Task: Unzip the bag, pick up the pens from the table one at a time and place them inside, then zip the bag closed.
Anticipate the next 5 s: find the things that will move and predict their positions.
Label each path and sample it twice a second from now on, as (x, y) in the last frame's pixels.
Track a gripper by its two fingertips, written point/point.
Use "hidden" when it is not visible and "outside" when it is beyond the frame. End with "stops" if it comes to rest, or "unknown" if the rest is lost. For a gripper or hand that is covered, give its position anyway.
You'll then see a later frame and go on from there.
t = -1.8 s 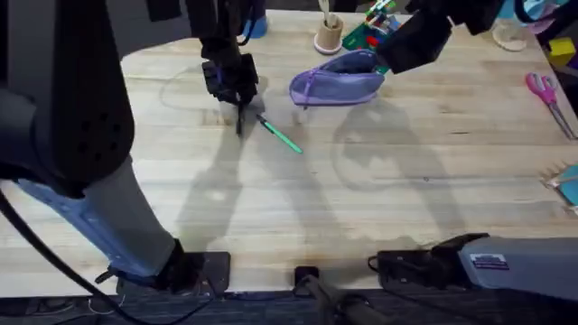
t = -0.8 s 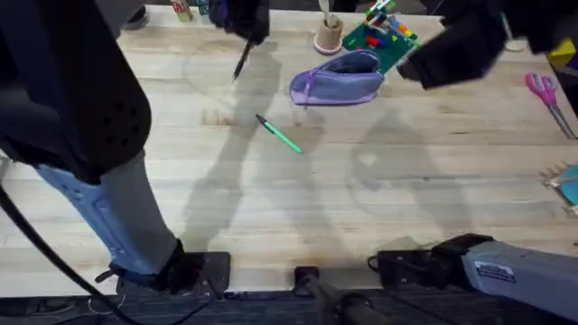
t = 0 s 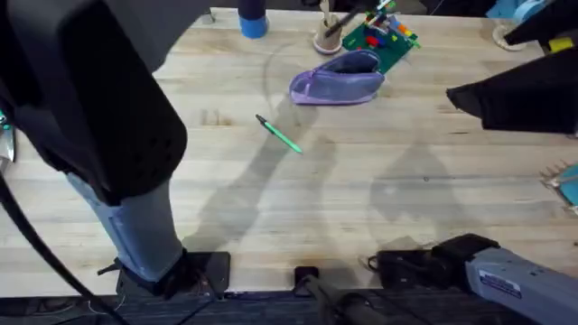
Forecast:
black pen: (349, 16) (395, 32) (370, 67) hidden hidden hidden hidden hidden hidden hidden hidden
robot's left gripper: outside (409, 26)/(409, 26) (384, 61)/(384, 61) (349, 63)/(349, 63) (335, 55)/(354, 75) (331, 53)/(355, 79) outside/(318, 2) (243, 36)/(283, 66) (212, 93)/(255, 61) (216, 104)/(250, 61) (245, 123)/(281, 91)
robot's right gripper: (454, 87)/(509, 36) (456, 85)/(513, 33) (457, 86)/(513, 32) (457, 86)/(514, 31) (457, 86)/(514, 31) (457, 87)/(514, 30) (457, 87)/(514, 30) (457, 81)/(514, 23) stops

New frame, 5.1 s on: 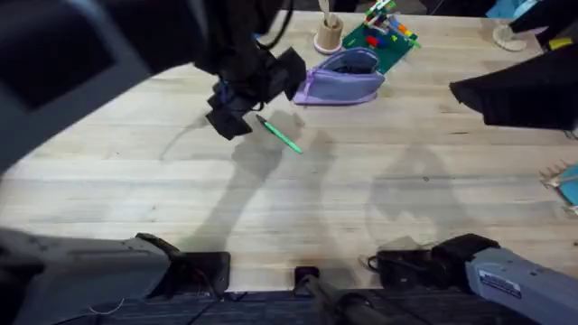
green pen: (279, 134) (279, 134) (279, 134) (279, 134) (276, 135) (278, 112) (287, 51) (333, 15) (359, 24) (377, 41) (360, 63)
robot's left gripper: (250, 126)/(285, 97) (255, 138)/(287, 114) (257, 146)/(287, 125) (262, 143)/(282, 130) (274, 134)/(274, 134) (269, 119)/(269, 119) (286, 41)/(286, 41) outside (370, 14)/(370, 14) (389, 34)/(389, 34) (361, 63)/(361, 63)

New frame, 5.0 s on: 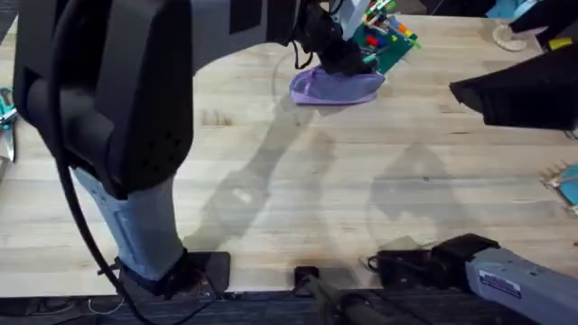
green pen: (360, 63) (349, 73) (340, 81) (342, 79) (344, 78) (344, 78) (344, 78) (344, 78) hidden hidden hidden
robot's left gripper: (361, 63)/(361, 63) (335, 69)/(335, 70) (326, 59)/(345, 84) (324, 49)/(345, 78) outside/(315, 37) (252, 38)/(274, 74) (269, 69)/(281, 103) stops
robot's right gripper: (457, 81)/(514, 23) (457, 81)/(514, 23) (457, 81)/(514, 23) (457, 82)/(514, 24) (455, 80)/(512, 25) (441, 37)/(497, 15) (438, 17)/(489, 25) (427, 8)/(473, 43) (358, 40)/(410, 56) (331, 61)/(374, 79) (322, 83)/(359, 103)

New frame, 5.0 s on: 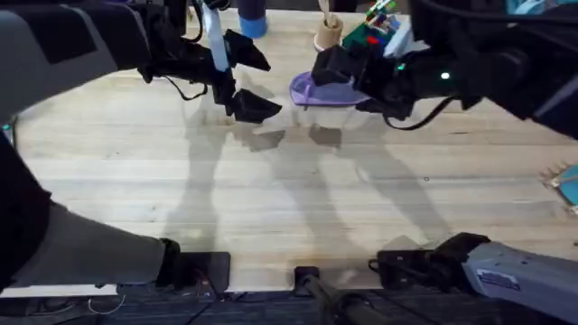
robot's right gripper: (322, 83)/(359, 103) (301, 83)/(340, 101) (302, 73)/(340, 92) (291, 71)/(325, 93) (286, 72)/(319, 93) (297, 71)/(319, 85) (303, 75)/(314, 82) (309, 78)/(309, 79) (308, 66)/(309, 66) (311, 60)/(311, 60) (311, 60)/(311, 60)

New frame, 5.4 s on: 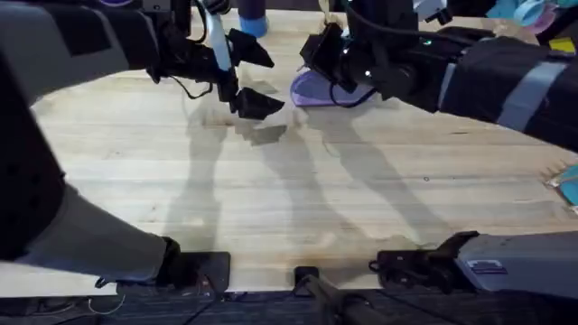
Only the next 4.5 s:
robot's left gripper: (275, 65)/(284, 100) (299, 58)/(307, 92) (310, 68)/(319, 92) (314, 77)/(314, 77) (314, 77)/(314, 78) (317, 78)/(317, 78) (318, 79)/(318, 79) (316, 78)/(316, 78) (308, 62)/(320, 93) (290, 55)/(310, 86)
robot's right gripper: (311, 60)/(311, 60) (311, 59)/(311, 60) (311, 59)/(311, 60) (313, 59)/(313, 59) (363, 58)/(363, 58) (403, 65)/(403, 65) (400, 77)/(400, 77) (398, 44)/(438, 60) (405, 46)/(453, 53) (409, 75)/(458, 77)

